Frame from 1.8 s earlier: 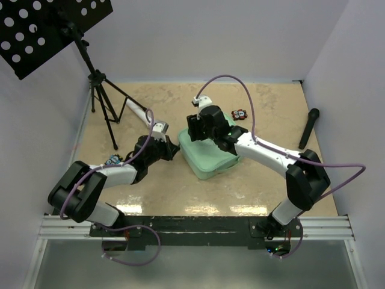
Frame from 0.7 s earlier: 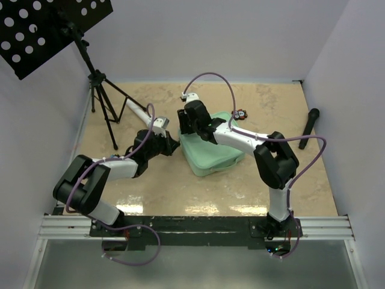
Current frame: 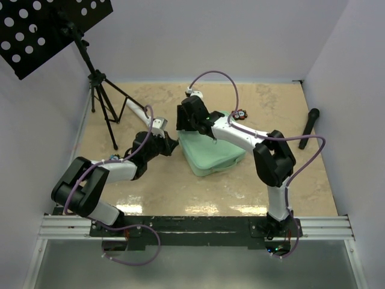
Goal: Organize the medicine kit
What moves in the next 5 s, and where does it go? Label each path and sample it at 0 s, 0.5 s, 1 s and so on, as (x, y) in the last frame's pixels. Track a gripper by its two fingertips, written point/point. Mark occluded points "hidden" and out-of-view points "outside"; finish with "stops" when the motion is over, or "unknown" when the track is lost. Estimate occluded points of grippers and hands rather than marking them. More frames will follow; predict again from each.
robot's left gripper: (177, 142)/(177, 142) (177, 143)/(177, 143) (177, 144)/(177, 144) (177, 144)/(177, 144) (177, 144)/(177, 144) (179, 147)/(179, 147) (186, 157)/(186, 157) (193, 168)/(193, 168) (201, 173)/(201, 173) (209, 171)/(209, 171) (205, 175)/(205, 175)
robot's right gripper: (178, 125)/(190, 125) (186, 133)/(198, 132) (177, 135)/(187, 132) (179, 135)/(186, 133) (180, 134)/(180, 134) (180, 134)/(180, 134) (180, 134)/(180, 134) (180, 134)/(180, 134) (180, 133)/(180, 133) (182, 133)/(182, 133) (183, 130)/(189, 130)

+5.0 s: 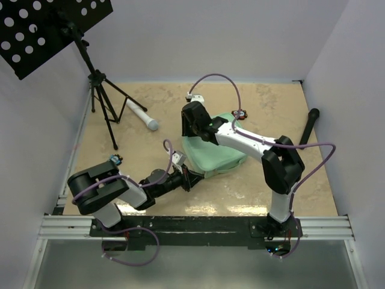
mint green medicine kit case: (215, 144) (214, 139) (213, 134) (212, 132) (212, 132) (212, 132) (212, 132) (209, 129) stops
robot's left gripper: (204, 175)/(204, 175) (190, 163)/(190, 163) (184, 152)/(184, 152) (180, 144)/(180, 144) (181, 144)/(181, 144) (180, 144)/(180, 144) (180, 144)/(180, 144) (179, 144)/(179, 144) (183, 147)/(183, 147) (191, 149)/(191, 149) (192, 150)/(193, 150)
robot's right gripper: (184, 129)/(191, 129) (230, 116)/(237, 118) (233, 123)/(239, 125) (212, 129)/(219, 129) (186, 130)/(194, 128) (179, 129)/(189, 127) (180, 129)/(183, 128) (178, 129)/(178, 129) stops

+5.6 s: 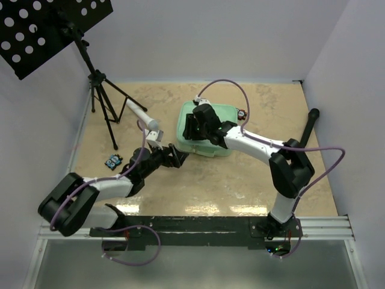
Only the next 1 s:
robot's left gripper: (173, 149)/(188, 153) (147, 143)/(166, 139) unknown
robot's right gripper: (184, 134)/(192, 134) (212, 126)/(219, 126) unknown

